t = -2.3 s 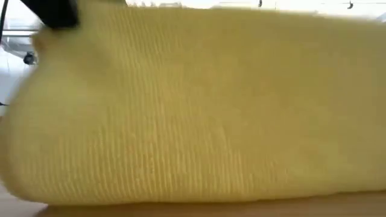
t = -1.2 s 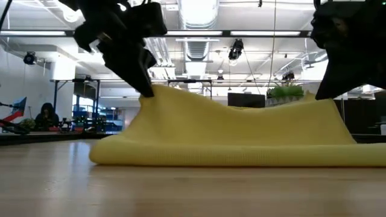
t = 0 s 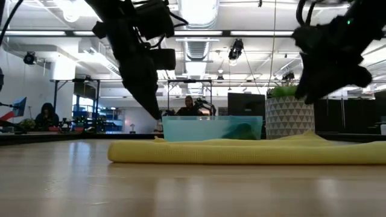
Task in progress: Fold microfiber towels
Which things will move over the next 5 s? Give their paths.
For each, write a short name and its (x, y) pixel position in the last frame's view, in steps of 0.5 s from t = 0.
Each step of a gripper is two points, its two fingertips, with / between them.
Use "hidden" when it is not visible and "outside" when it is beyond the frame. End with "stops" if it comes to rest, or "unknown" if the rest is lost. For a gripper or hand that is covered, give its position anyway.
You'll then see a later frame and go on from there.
yellow microfiber towel: (253, 151) (253, 151) (253, 151) (253, 151) (253, 149) (250, 136) (247, 123) (238, 135) (232, 136) (226, 137) (227, 139)
robot's left gripper: (157, 119)/(157, 118) (138, 104)/(123, 94) (155, 99)/(139, 97) (139, 160)/(125, 164) (124, 166)/(110, 170) (116, 137)/(115, 137) (130, 94)/(130, 94) (131, 120)/(131, 120) (125, 135)/(125, 135) (137, 129)/(137, 129) (144, 121)/(149, 125)
robot's right gripper: (296, 99)/(305, 103) (313, 54)/(304, 69) outside/(360, 133) outside/(371, 159) outside outside outside (334, 121)/(334, 121) (314, 125)/(314, 125) (299, 128)/(299, 128) (294, 130)/(295, 131)

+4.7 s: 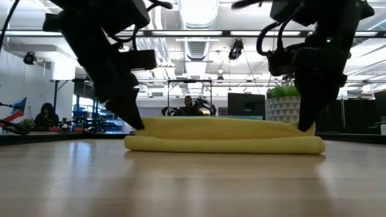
yellow microfiber towel: (224, 137) (227, 140) (227, 142) (228, 142) (226, 144) (217, 144) (215, 144) (206, 145) (193, 139) (181, 133) (190, 146)
robot's left gripper: (141, 128)/(141, 129) (146, 115)/(153, 118) (189, 99)/(188, 97) (188, 136)/(184, 135) (165, 143)/(161, 145) (160, 124)/(155, 123) (159, 133)/(159, 133) (132, 148)/(132, 147) (138, 106)/(138, 105) (137, 85)/(137, 84) (110, 139)/(110, 139)
robot's right gripper: (302, 131)/(302, 131) (287, 124)/(290, 125) (239, 86)/(242, 94) (233, 131)/(238, 134) (258, 137)/(260, 139) (291, 131)/(287, 132) (256, 81)/(260, 99) (273, 77)/(272, 96) (273, 49)/(256, 70) (256, 85)/(231, 86) (214, 108)/(204, 106)

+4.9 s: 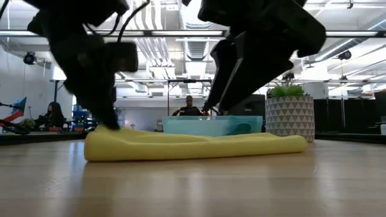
yellow microfiber towel: (192, 145) (184, 148) (183, 148) (182, 147) (181, 131) (176, 95) (135, 19) (139, 3) hidden hidden hidden
robot's left gripper: (117, 130)/(117, 129) (114, 140)/(112, 137) (103, 147)/(98, 144) (98, 142)/(95, 137) (107, 125)/(107, 117) (128, 85)/(132, 65) outside outside outside outside outside
robot's right gripper: (220, 107)/(209, 104) (195, 127)/(187, 120) (200, 158)/(192, 143) (198, 155)/(193, 146) (191, 141)/(191, 140) (165, 46)/(165, 46) outside outside outside outside outside

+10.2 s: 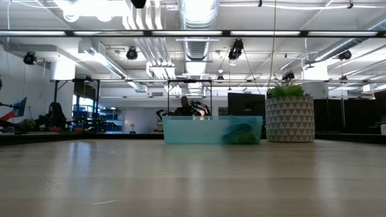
yellow microfiber towel: hidden hidden hidden (188, 89) (189, 112) (193, 123) (200, 126) (203, 129) (204, 131) stops
robot's right gripper: outside outside (182, 25)/(183, 25) (189, 68)/(189, 68) (186, 98)/(186, 98) (198, 110)/(199, 110) (201, 112)/(202, 112) (204, 114)/(211, 117) (195, 97)/(201, 101) (207, 129)/(207, 129) (195, 135)/(195, 135)

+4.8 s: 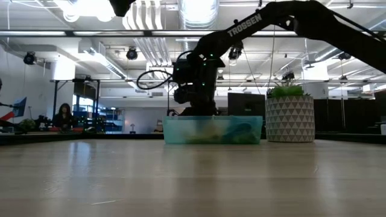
robot's left gripper: outside outside outside outside outside outside outside (126, 4)/outside outside outside outside
robot's right gripper: (199, 134)/(199, 134) (201, 128)/(201, 128) (211, 125)/(211, 125) (223, 139)/(223, 139) (204, 121)/(204, 121) (197, 118)/(197, 118) (223, 27)/(223, 27) outside outside (247, 7)/(247, 7) (248, 5)/(248, 5)

